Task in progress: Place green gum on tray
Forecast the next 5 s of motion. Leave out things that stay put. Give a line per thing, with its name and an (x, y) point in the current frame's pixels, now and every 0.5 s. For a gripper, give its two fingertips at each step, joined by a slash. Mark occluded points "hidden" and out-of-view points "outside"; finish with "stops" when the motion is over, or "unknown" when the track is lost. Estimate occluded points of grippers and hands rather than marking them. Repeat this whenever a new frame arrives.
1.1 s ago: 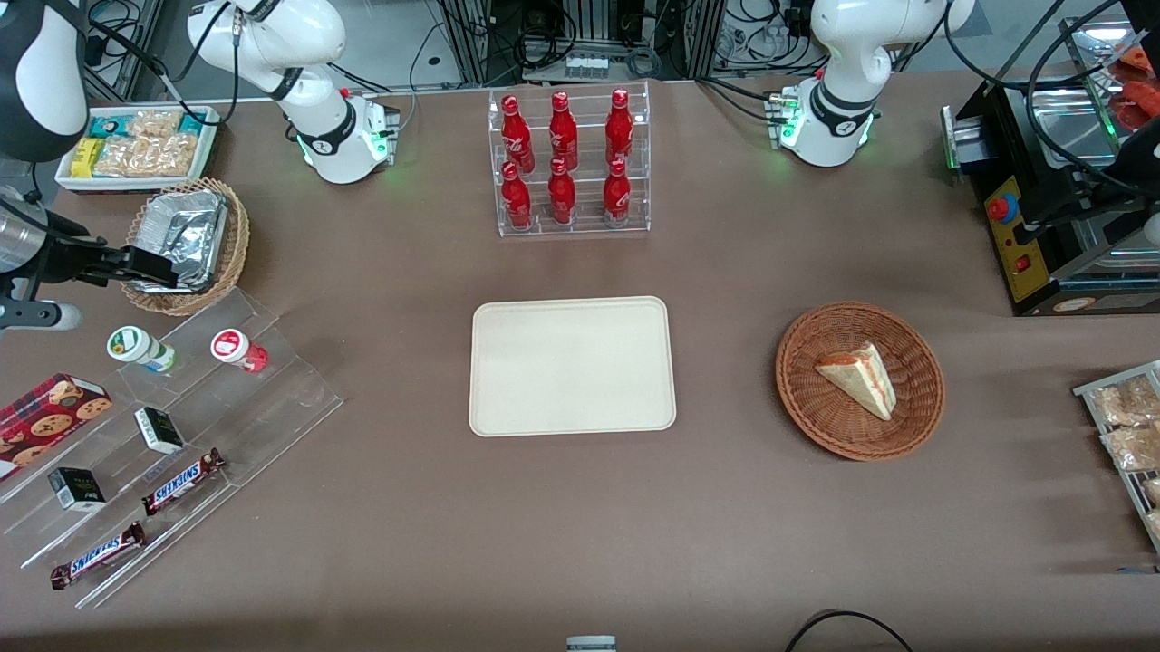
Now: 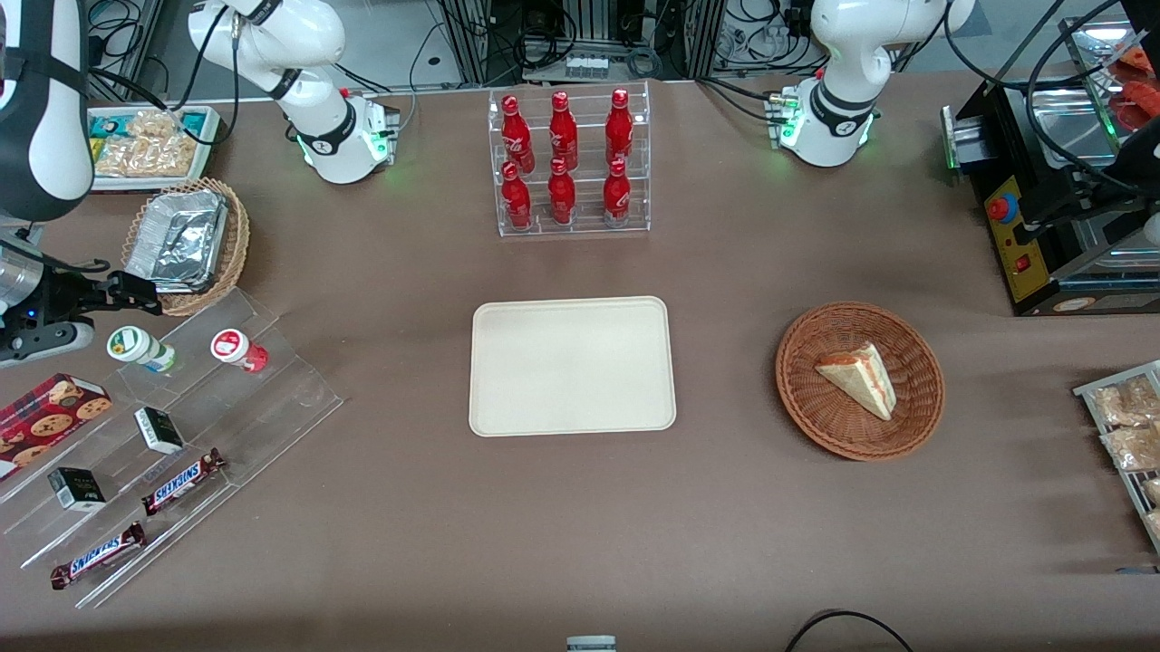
green and white gum bottle: (140, 348) (140, 348) (140, 348) (140, 348) (140, 348) (160, 353) (230, 365) (312, 366) hidden hidden hidden
gripper: (95, 328)/(158, 311) (78, 349)/(133, 313) (89, 359)/(141, 323) (103, 363)/(153, 328) (124, 357)/(154, 335) (124, 365)/(156, 342) (195, 376)/(228, 355) (321, 365)/(355, 353) (440, 363)/(473, 359) (519, 357)/(550, 359) (548, 359)/(577, 362)

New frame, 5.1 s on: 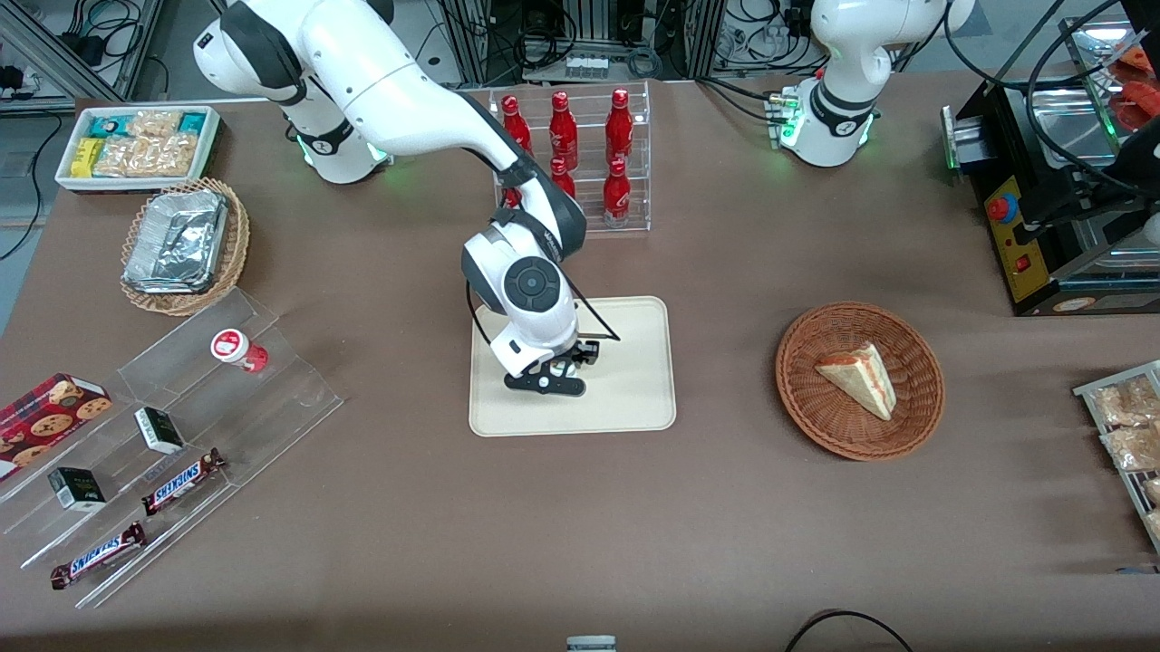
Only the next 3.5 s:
gripper: (549, 361)/(578, 364) (547, 362)/(579, 365) (540, 362)/(587, 366) (529, 356)/(579, 355) (452, 343)/(508, 335) (355, 363)/(413, 349) (247, 381)/(307, 366) (153, 363)/(216, 352)

